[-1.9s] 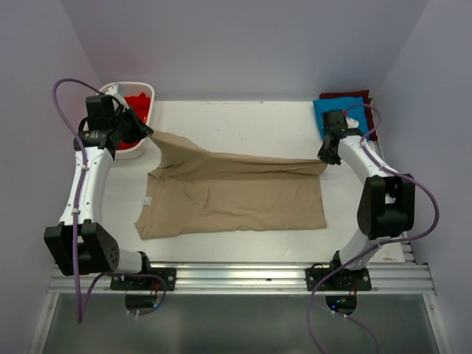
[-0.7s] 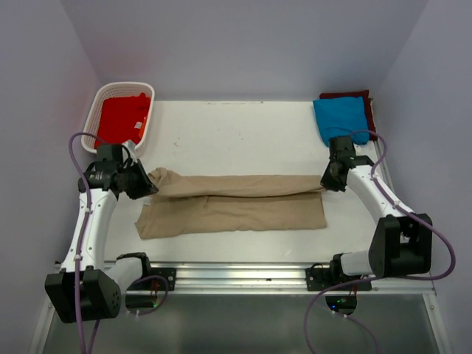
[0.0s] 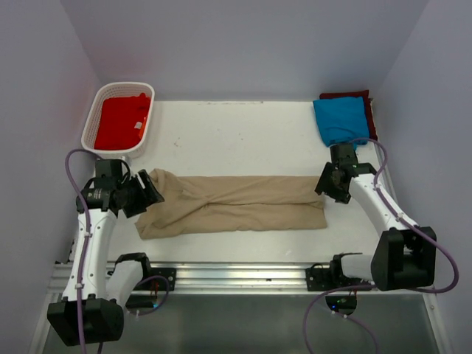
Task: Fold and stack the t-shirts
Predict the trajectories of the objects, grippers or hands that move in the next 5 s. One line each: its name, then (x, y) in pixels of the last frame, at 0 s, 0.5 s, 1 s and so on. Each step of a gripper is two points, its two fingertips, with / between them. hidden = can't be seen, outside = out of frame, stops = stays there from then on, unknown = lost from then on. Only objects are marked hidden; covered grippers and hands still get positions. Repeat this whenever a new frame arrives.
tan t-shirt: (230, 204) (230, 204) (230, 204) (230, 198) (230, 189) (232, 187) (238, 190) (241, 193) stops
robot's left gripper: (147, 208)/(163, 199) (167, 186)/(167, 186) (168, 203)/(168, 203) (171, 199)/(171, 199) (176, 168)/(176, 168) (194, 146)/(194, 146) (220, 139)/(220, 139) (231, 134)/(231, 134) (224, 114)/(232, 105) (199, 126)/(214, 124) (185, 166)/(204, 166)
robot's right gripper: (320, 193)/(335, 200) (317, 188)/(317, 188) (311, 190)/(311, 190) (312, 194)/(312, 194) (300, 197)/(300, 197) (284, 225)/(284, 225) (272, 241)/(272, 241) (251, 254)/(251, 254) (218, 228)/(239, 223) (238, 150)/(258, 150) (234, 140)/(246, 140)

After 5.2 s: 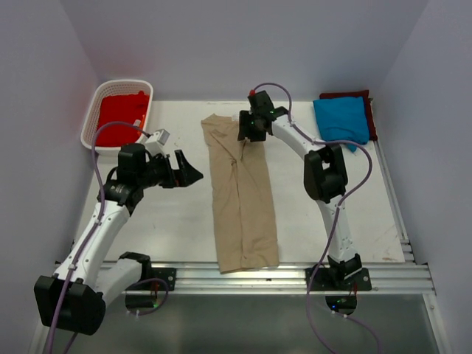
robot's left gripper: (183, 176)/(202, 175) (182, 182)/(201, 181) (182, 186)/(201, 184) (181, 189)/(200, 188) (181, 193)/(200, 191) (181, 194)/(200, 192) (182, 195)/(200, 193) (182, 195)/(200, 193) (188, 185)/(200, 183) (212, 152)/(212, 152) (217, 144)/(217, 144)
robot's right gripper: (239, 139)/(250, 140) (236, 139)/(245, 140) (239, 142)/(242, 142) (240, 149)/(240, 149) (235, 149)/(235, 149) (225, 147)/(225, 147) (221, 163)/(221, 163) (209, 171)/(219, 172) (209, 160)/(218, 161) (237, 123)/(237, 123) (248, 138)/(248, 138)

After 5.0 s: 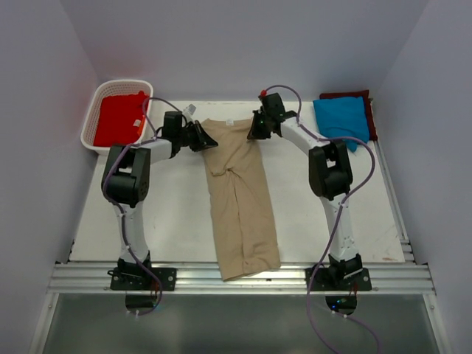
tan t-shirt: (240, 197) (238, 188) (235, 183) (235, 182) (235, 182) (235, 182) (235, 182) (235, 182) (234, 180) (234, 176) (232, 162)
robot's left gripper: (217, 144)/(217, 144) (220, 137)/(220, 137) (210, 108)/(210, 108) (192, 131)/(202, 129) (186, 229)/(200, 222) (192, 255)/(204, 247) (202, 259)/(212, 252) (209, 252)/(216, 248) (217, 249)/(217, 249) (215, 233)/(215, 233) (215, 200)/(215, 199)
robot's right gripper: (248, 138)/(248, 138) (247, 132)/(247, 132) (248, 115)/(248, 116) (260, 125)/(276, 126) (274, 217)/(290, 220) (271, 245)/(284, 250) (260, 247)/(271, 251) (261, 248)/(266, 250) (264, 250)/(264, 250) (259, 237)/(259, 237) (253, 202)/(253, 202)

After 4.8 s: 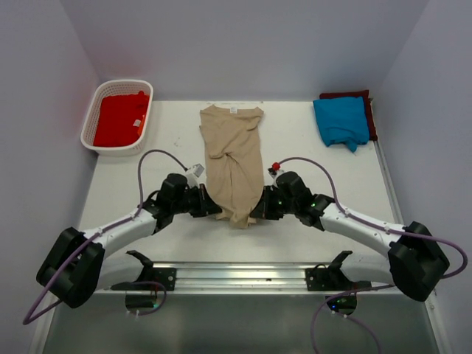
tan t-shirt: (233, 164) (231, 158) (230, 153) (230, 150) (230, 148) (230, 148) (230, 150) (227, 161) (224, 172) (221, 182) (223, 185)
robot's left gripper: (220, 209)/(221, 209) (211, 190)/(211, 190) (212, 174)/(212, 174) (204, 140)/(214, 130) (197, 154)/(208, 145) (193, 177)/(208, 169) (206, 183)/(217, 177) (212, 215)/(214, 214) (209, 226)/(213, 224) (208, 226)/(213, 223) (209, 228)/(210, 227)
robot's right gripper: (251, 214)/(251, 214) (256, 188)/(256, 188) (253, 180)/(253, 180) (247, 137)/(259, 147) (251, 149)/(263, 157) (253, 180)/(263, 186) (247, 183)/(253, 187) (253, 203)/(253, 203) (261, 214)/(272, 216) (260, 217)/(269, 219) (263, 223)/(263, 223)

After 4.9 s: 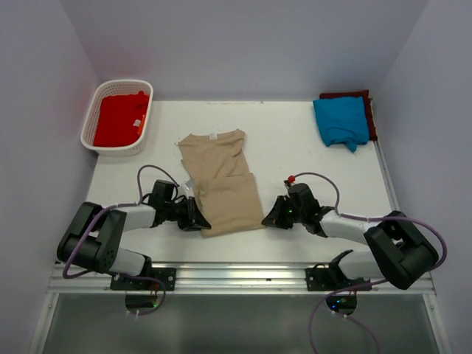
tan t-shirt: (223, 184) (225, 191) (225, 187) (226, 182) (223, 164) (220, 146) (218, 138) (221, 139) (222, 138) (220, 137) (218, 141)
robot's left gripper: (209, 227)/(210, 226) (208, 235)/(208, 235) (209, 214)/(210, 214) (206, 199)/(206, 199) (202, 169)/(202, 169) (196, 115)/(207, 106) (192, 127)/(204, 119) (205, 133)/(214, 125) (208, 141)/(218, 132) (207, 145)/(217, 136) (207, 146)/(216, 136)
robot's right gripper: (263, 222)/(263, 222) (264, 227)/(264, 227) (267, 226)/(267, 226) (250, 188)/(250, 188) (248, 152)/(248, 152) (236, 117)/(253, 123) (241, 129)/(259, 135) (237, 143)/(253, 152) (230, 132)/(245, 141) (225, 136)/(234, 141) (226, 144)/(227, 144)

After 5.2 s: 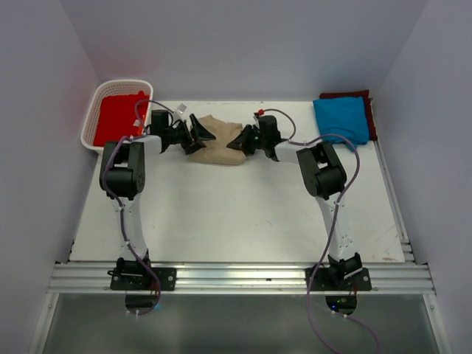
tan t-shirt: (217, 142) (234, 139) (274, 103) (315, 92) (357, 81) (347, 105) (340, 118) (338, 126) stops
blue folded t-shirt: (341, 122) (341, 122) (341, 122) (341, 122) (341, 122) (340, 123) (338, 126) stops
robot's left gripper: (205, 148)/(215, 138) (193, 164)/(204, 152) (190, 165)/(201, 156) (191, 179)/(201, 170) (191, 183)/(201, 175) (198, 190)/(209, 182) (200, 193)/(211, 185) (199, 197)/(210, 190) (199, 199)/(209, 193) stops
robot's right gripper: (228, 148)/(229, 148) (240, 132)/(240, 133) (279, 94)/(280, 95) (321, 68)/(322, 69) (361, 72)/(362, 74) (340, 107)/(341, 108) (332, 118)/(340, 128) (342, 110)/(357, 128) (336, 126)/(336, 126) (336, 128)/(336, 128) (340, 124)/(340, 124)

